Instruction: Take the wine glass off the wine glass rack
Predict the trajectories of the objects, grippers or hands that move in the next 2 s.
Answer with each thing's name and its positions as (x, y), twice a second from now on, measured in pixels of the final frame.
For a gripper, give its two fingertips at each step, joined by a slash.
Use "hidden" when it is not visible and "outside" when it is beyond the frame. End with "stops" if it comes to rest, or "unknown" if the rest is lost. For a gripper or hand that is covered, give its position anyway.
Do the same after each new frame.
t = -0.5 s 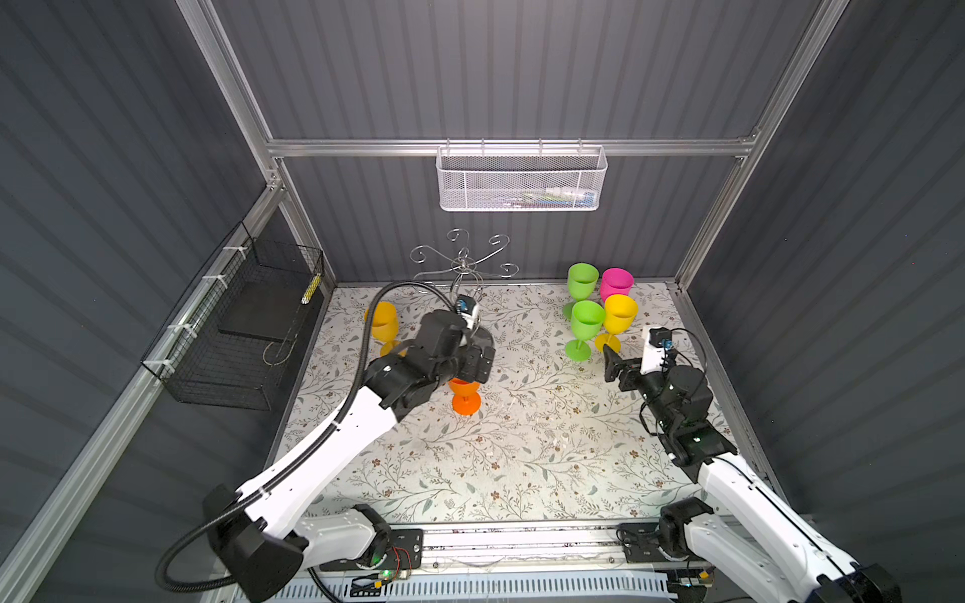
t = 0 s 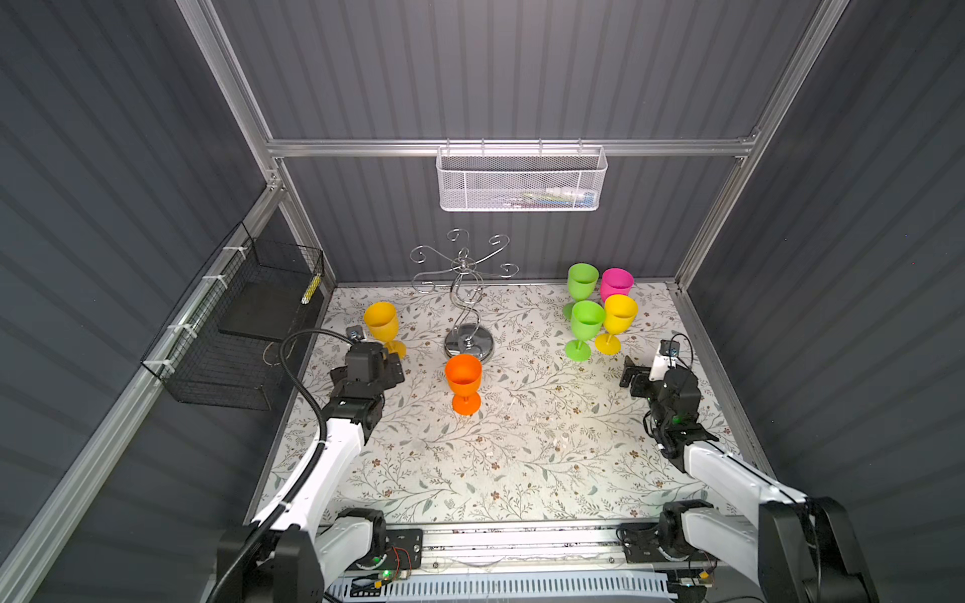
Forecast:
robot's left gripper: (349, 368)/(389, 358) (351, 385)/(388, 376) (364, 381)/(399, 374) (367, 368)/(403, 362) unknown

